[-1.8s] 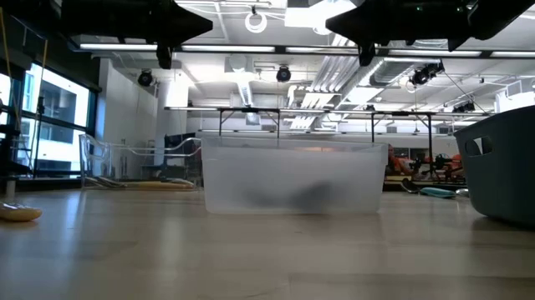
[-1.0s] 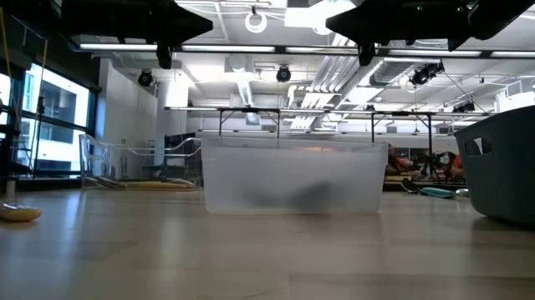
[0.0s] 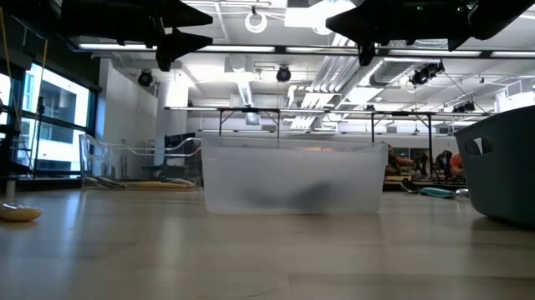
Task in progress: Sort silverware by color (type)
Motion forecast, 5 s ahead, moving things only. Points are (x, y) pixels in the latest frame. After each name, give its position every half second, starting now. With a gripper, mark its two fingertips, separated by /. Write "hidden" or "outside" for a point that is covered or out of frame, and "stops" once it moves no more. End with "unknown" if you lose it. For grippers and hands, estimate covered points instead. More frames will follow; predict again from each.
yellow-handled spoon: (18, 212) (18, 212) (18, 212) (18, 212) (18, 212) (18, 212) (21, 210) (29, 205) (36, 178) (86, 64) (175, 35)
robot's left gripper: (213, 41)/(213, 22) (213, 47)/(211, 29) (156, 19)/outside (77, 73)/(40, 50) (18, 176)/outside (19, 205)/outside (14, 209)/outside (1, 206)/outside outside (112, 57)/(111, 56) (199, 15)/(199, 13)
robot's right gripper: (325, 24)/(325, 24) (325, 24)/(325, 24) (325, 24)/(325, 24) (325, 27)/(325, 27) (325, 31)/(325, 31) (325, 36)/(325, 36) (325, 37)/(325, 37) (325, 38)/(325, 38) (326, 42)/(326, 42) (326, 42)/(326, 42) (325, 37)/(325, 37)

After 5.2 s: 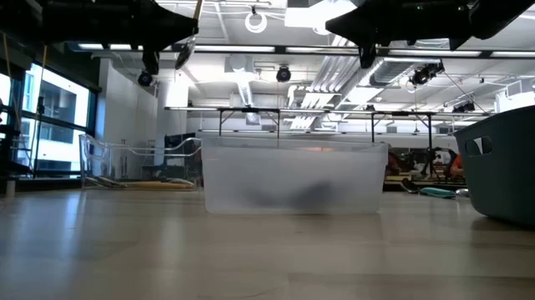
yellow-handled spoon: (192, 30) (192, 30) (195, 32) (189, 56) (166, 108) (151, 153) (147, 177) (145, 182) stops
robot's left gripper: (198, 28)/(198, 27) (198, 28)/(197, 27) (198, 28)/(197, 27) (194, 66)/(194, 65) (155, 113)/(155, 113) (148, 149)/(148, 149) (147, 172)/(147, 172) (145, 179)/(145, 179) (144, 179)/(143, 179) (144, 178)/(142, 180) (147, 168)/(144, 169)
robot's right gripper: (325, 27)/(325, 27) (325, 22)/(325, 22) (325, 23)/(325, 23) (325, 24)/(325, 24) (325, 33)/(325, 33) (325, 35)/(325, 35) (326, 40)/(326, 40) stops

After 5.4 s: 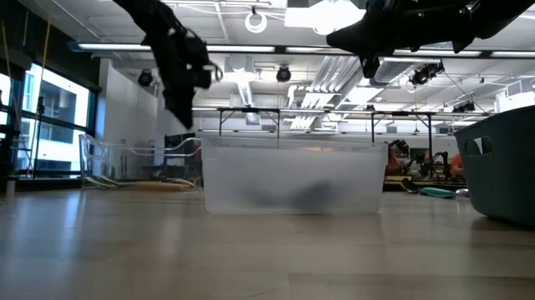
robot's left gripper: (186, 128)/(189, 125) (206, 49)/(209, 42) (209, 38)/(212, 29) outside outside (193, 43)/(191, 25) (192, 35)/(192, 35) stops
robot's right gripper: (326, 42)/(326, 42) (326, 42)/(326, 42) (326, 42)/(326, 42) (326, 42)/(326, 42) (326, 42)/(326, 42) (326, 42)/(326, 42) (326, 43)/(326, 43) (326, 43)/(326, 43) (326, 43)/(326, 43) (327, 53)/(327, 60) (327, 51)/(329, 68)

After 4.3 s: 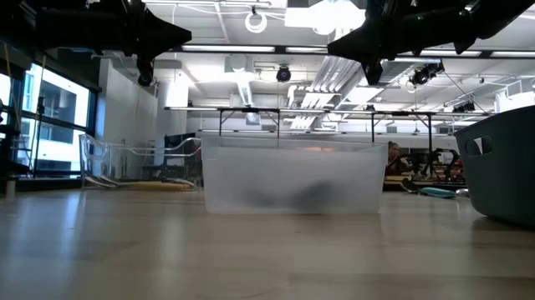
teal-handled utensil: (444, 193) (444, 193) (444, 193) (444, 193) (444, 193) (444, 193) (444, 193) (444, 193) (445, 193) (450, 193) (455, 193)
robot's right gripper: (327, 50)/(327, 50) (327, 50)/(328, 66) (327, 51)/(328, 68) (359, 82)/(371, 89) (411, 155)/(430, 159) (431, 176)/(454, 179) (437, 185)/(459, 185) (437, 192)/(459, 191) (438, 192)/(462, 192) (446, 190)/(469, 189) (454, 191)/(479, 189)

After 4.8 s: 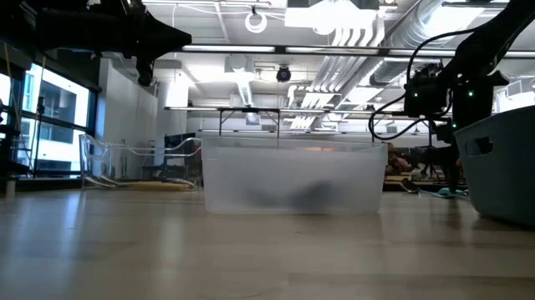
teal-handled utensil: (455, 193) (455, 193) (456, 193) (456, 193) (456, 193) (456, 193) (456, 193) (456, 193) (449, 179) (410, 114) (371, 56)
robot's left gripper: (192, 40)/(192, 40) (192, 39)/(192, 39) (192, 39)/(192, 39) (192, 39)/(192, 39) (192, 39)/(192, 39) (192, 39)/(192, 39) (192, 39)/(192, 39) (191, 25)/(191, 25) stops
robot's right gripper: (454, 191)/(478, 189) (452, 194)/(477, 193) (457, 196)/(473, 195) (465, 196)/(468, 196) (465, 196)/(467, 196) (466, 197)/(468, 197) (466, 197)/(469, 197) (464, 196)/(466, 196) (459, 187)/(462, 187) (408, 118)/(410, 119) (370, 63)/(371, 65)

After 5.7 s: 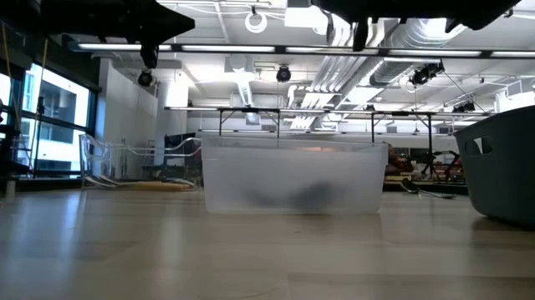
teal-handled utensil: (323, 14) (319, 14) (318, 14) (314, 18) (307, 22) (307, 22) (304, 27) (304, 27) (318, 26) (332, 26) (344, 26)
robot's left gripper: (195, 25)/(195, 25) (195, 24)/(195, 24) (196, 27)/(196, 26) (238, 18)/(238, 3) (287, 11)/outside (297, 7)/outside (298, 1)/outside (298, 0)/outside (296, 6)/outside (236, 12)/outside (197, 6)/(195, 1)
robot's right gripper: outside outside outside (303, 3)/(303, 5) (295, 6)/(295, 8) (295, 6)/(295, 9) (295, 8)/(295, 11) (295, 8)/(295, 10) (297, 8)/(297, 11) (329, 7)/(329, 9) (332, 8)/(332, 10)

